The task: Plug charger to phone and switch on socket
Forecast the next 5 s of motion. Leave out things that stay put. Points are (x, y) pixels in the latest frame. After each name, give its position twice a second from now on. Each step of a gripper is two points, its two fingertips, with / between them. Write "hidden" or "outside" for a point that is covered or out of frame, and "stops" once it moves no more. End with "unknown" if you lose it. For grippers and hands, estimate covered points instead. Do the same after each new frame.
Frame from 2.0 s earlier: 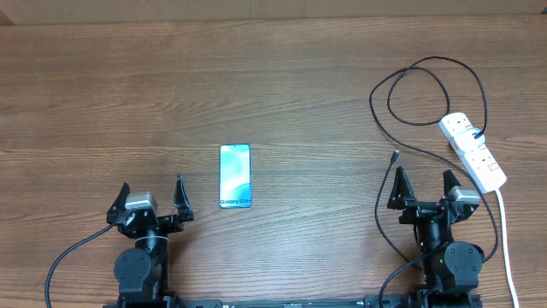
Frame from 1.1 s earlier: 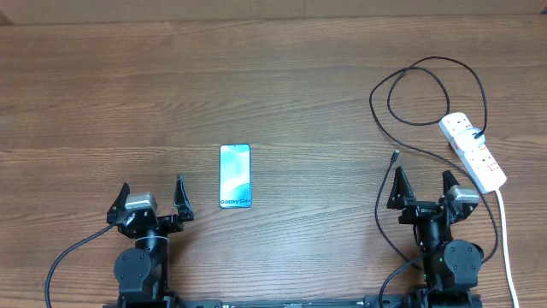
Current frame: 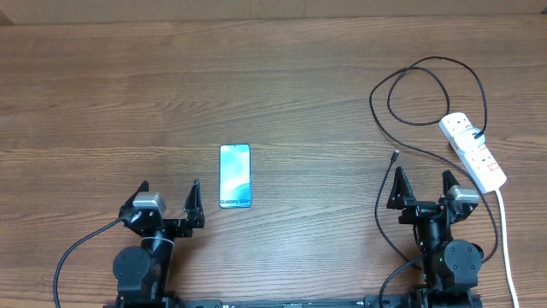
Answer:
robot's left gripper: (149, 183)/(193, 182) (143, 181)/(189, 180) (151, 137)/(198, 135) (200, 144)/(244, 143) (211, 171)/(251, 167) (209, 175)/(249, 173) (212, 177)/(250, 174) (215, 179)/(253, 176) (219, 179)/(246, 176) (220, 179)/(244, 176) (223, 190)/(247, 186)

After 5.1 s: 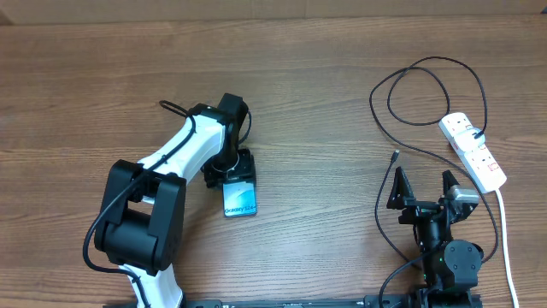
blue-screen Galaxy smartphone: (238, 183) (250, 177) (262, 172) (273, 167) (273, 167) (277, 160) (287, 151) (290, 144) (293, 134) (294, 127) (296, 121)
robot's left gripper: (226, 187)/(249, 182) (239, 182)/(262, 175) (251, 179)/(274, 170) (261, 173)/(283, 162) (261, 172)/(283, 162) (266, 166)/(287, 154) (278, 158)/(297, 143) (281, 153)/(299, 137) (286, 140)/(302, 123) (285, 132)/(301, 114) (286, 131)/(301, 112)
robot's right gripper: (401, 170)/(444, 173) (401, 170)/(444, 173) (401, 170)/(444, 173) (401, 170)/(444, 173) (395, 171)/(438, 172) (359, 193)/(379, 183) (353, 200)/(370, 191) (346, 195)/(367, 193) (325, 187)/(346, 177) (311, 174)/(334, 164) (306, 156)/(330, 146)

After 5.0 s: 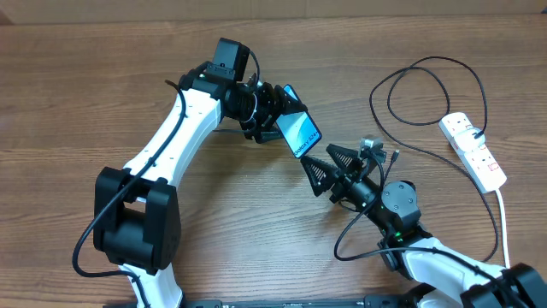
blue-screen Galaxy smartphone: (296, 121) (309, 123) (315, 123) (314, 129) (313, 135) (304, 144) (283, 157) (277, 169) (278, 163) stops
robot's left gripper: (286, 131)/(301, 112) (296, 133)/(312, 114) (305, 133)/(321, 114) (304, 133)/(320, 114) (301, 136)/(321, 113) (295, 133)/(321, 105) (229, 124)/(260, 101) (174, 153)/(218, 132) (120, 218)/(164, 186) (197, 187)/(215, 152) (248, 166)/(258, 138)
robot's right gripper: (306, 156)/(330, 146) (299, 133)/(321, 127) (301, 132)/(315, 129) (308, 130)/(312, 130) (309, 131)/(310, 131) (305, 135)/(305, 135) (289, 162)/(289, 162) (284, 173)/(284, 173) (284, 164)/(284, 164) (285, 162)/(285, 162) (278, 168)/(278, 168)

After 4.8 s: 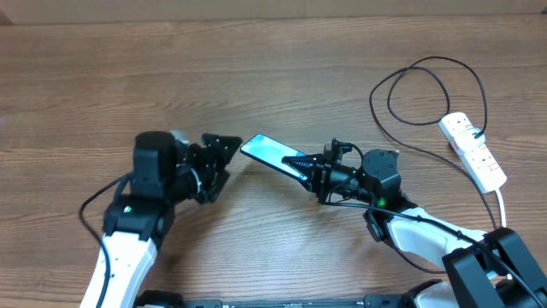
blue-screen Galaxy smartphone: (277, 158) (273, 169) (271, 164) (267, 161) (265, 158) (263, 157) (258, 159) (253, 161) stops
robot's left gripper: (230, 171)/(239, 142) (261, 166)/(268, 146) (263, 161)/(267, 150) (264, 158)/(265, 153) (264, 153)/(264, 153) (260, 149)/(260, 149) (234, 142)/(234, 142) (247, 156)/(247, 156) (251, 157)/(251, 157) stops
robot's right gripper: (284, 163)/(284, 163) (269, 170)/(269, 170) (269, 167)/(269, 167) (267, 165)/(267, 165) (268, 163)/(268, 164) (267, 162)/(265, 172) (266, 164)/(272, 176) (297, 170)/(327, 179) (356, 151)/(390, 166) (377, 156)/(401, 165) (380, 154)/(392, 159)

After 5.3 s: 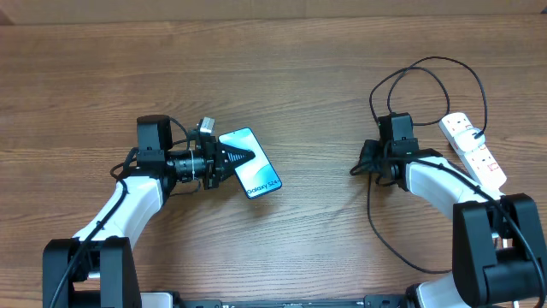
blue-screen Galaxy smartphone: (250, 163) (250, 163) (250, 163) (249, 160) (248, 144) (248, 135) (248, 135) (255, 141) (260, 142) stops
black charger cable plug: hidden hidden hidden hidden (311, 183) (296, 192) (285, 191) (285, 191) (285, 192) (284, 189) (278, 191)
robot's left gripper: (251, 158)/(251, 157) (251, 157)/(251, 157) (251, 157)/(251, 157) (250, 157)/(250, 156) (250, 138)/(250, 138) (250, 130)/(250, 130) (251, 130)/(251, 130) (263, 138)/(263, 138) (264, 139)/(264, 139) (263, 136)/(263, 136) (263, 134)/(263, 134)
robot's right gripper: (366, 158)/(375, 160) (354, 162)/(370, 165) (360, 165)/(373, 168) (365, 169)/(365, 169) (325, 186)/(325, 186) (299, 205)/(299, 205) (287, 192)/(287, 192) (290, 200)/(290, 200) (290, 199)/(290, 199) (288, 196)/(288, 196) (279, 201)/(279, 201)

